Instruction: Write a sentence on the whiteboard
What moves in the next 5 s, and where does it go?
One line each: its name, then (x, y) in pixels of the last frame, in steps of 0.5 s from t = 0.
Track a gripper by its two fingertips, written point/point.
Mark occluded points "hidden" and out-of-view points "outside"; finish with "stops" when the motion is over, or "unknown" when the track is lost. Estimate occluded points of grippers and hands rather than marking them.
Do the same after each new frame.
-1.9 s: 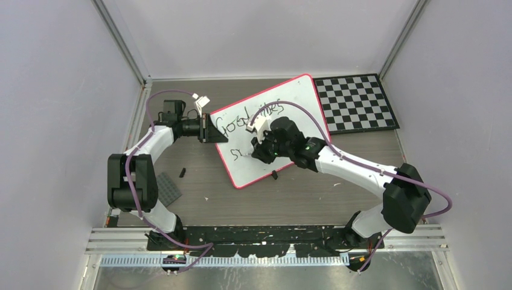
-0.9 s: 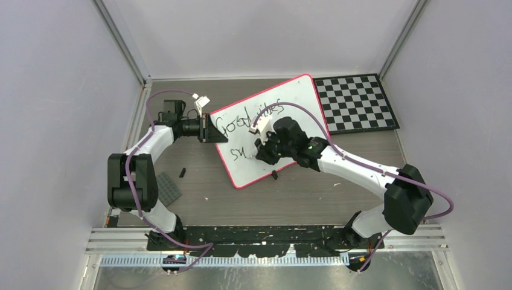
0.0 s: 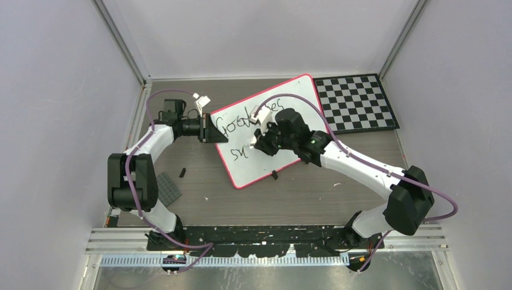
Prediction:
white marker pen: (255, 146) (256, 144) (257, 145) (258, 145) (258, 145) (260, 147) (262, 151) (261, 149) (261, 145) (266, 141) (268, 142)
robot's right gripper: (256, 145)/(257, 144) (259, 144)/(260, 142) (262, 151)/(263, 149) (261, 144)/(262, 143) (261, 145)/(262, 143) (262, 144)/(263, 142) (266, 151)/(267, 149) (263, 148)/(264, 146) (265, 145)/(266, 143) (269, 141)/(271, 139) (271, 142)/(272, 141)

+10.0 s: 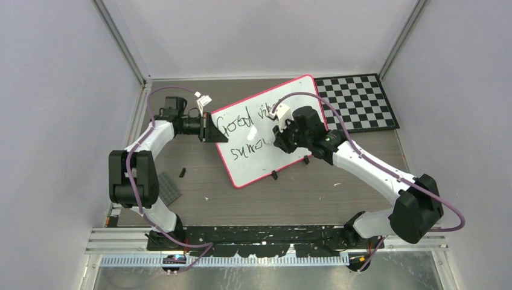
white marker pen: (273, 143) (275, 143) (276, 136) (277, 136) (278, 135) (279, 135) (281, 138) (281, 137) (282, 136) (286, 139) (288, 136)
robot's right gripper: (276, 143)/(278, 141) (279, 141)/(280, 140) (279, 136)/(280, 134) (281, 142)/(282, 140) (284, 142)/(285, 140) (282, 134)/(284, 133) (285, 139)/(286, 138) (283, 136)/(284, 134) (286, 133)/(288, 132) (289, 139)/(290, 138) (292, 134)/(293, 133)

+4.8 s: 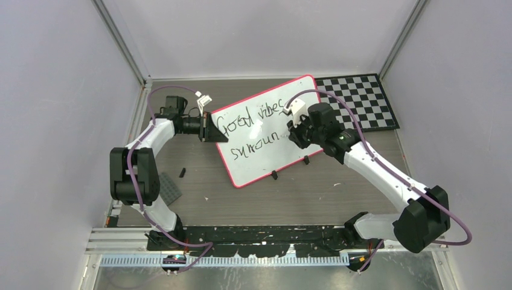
white marker pen: (288, 137) (287, 134) (286, 131) (288, 137) (289, 130) (289, 123) (293, 139) (294, 135) (294, 133) (293, 128) (292, 121)
robot's left gripper: (228, 140)/(228, 140) (228, 140)/(228, 140) (228, 140)/(228, 140) (228, 140)/(228, 140) (228, 140)/(228, 140) (228, 140)/(228, 140) (228, 140)/(228, 140) (228, 140)/(228, 140) (228, 140)/(228, 140) (225, 140)/(228, 141) (194, 125)/(204, 127)
robot's right gripper: (291, 137)/(293, 135) (291, 131)/(293, 130) (289, 131)/(290, 129) (290, 138)/(292, 136) (292, 129)/(293, 128) (291, 122)/(293, 121) (296, 140)/(298, 139) (296, 136)/(298, 134) (297, 133)/(298, 132) (295, 131)/(297, 129) (295, 120)/(297, 119)

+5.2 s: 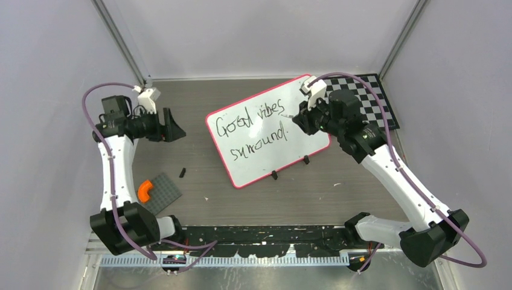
white marker pen: (292, 118) (291, 118) (292, 118) (292, 118) (292, 119) (289, 122) (282, 130) (273, 138) (269, 142) (267, 144) (266, 146)
black marker cap: (182, 172) (182, 172) hidden hidden hidden (182, 158) (196, 145) (228, 149) (243, 151) stops
robot's left gripper: (171, 132)/(186, 133) (168, 176)/(181, 178) (178, 173)/(188, 176) (177, 175)/(184, 178) (178, 175)/(183, 177) (180, 169)/(181, 169) (183, 120)/(184, 121) (229, 152)/(229, 153) (237, 153)/(237, 154) stops
robot's right gripper: (295, 118)/(297, 117) (294, 119)/(296, 118) (295, 119)/(296, 117) (295, 118)/(297, 117) (295, 119)/(297, 118) (290, 122)/(292, 121) (276, 130)/(277, 129) (270, 138)/(271, 137) (268, 142)/(268, 141) stops

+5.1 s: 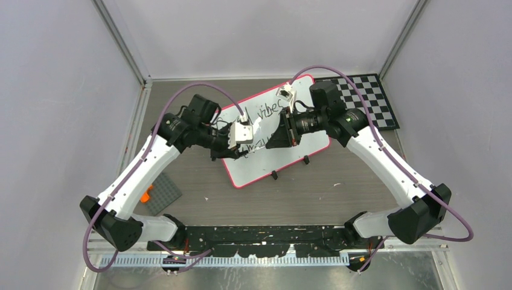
robot's left gripper: (239, 155)/(239, 156) (239, 157)/(239, 158) (240, 156)/(240, 157) (239, 156)/(239, 158) (239, 156)/(239, 158) (240, 157)/(240, 158) (241, 157)/(241, 158) (240, 158)/(240, 159) (244, 157)/(244, 158) (249, 155)/(249, 156) (252, 154)/(252, 155)

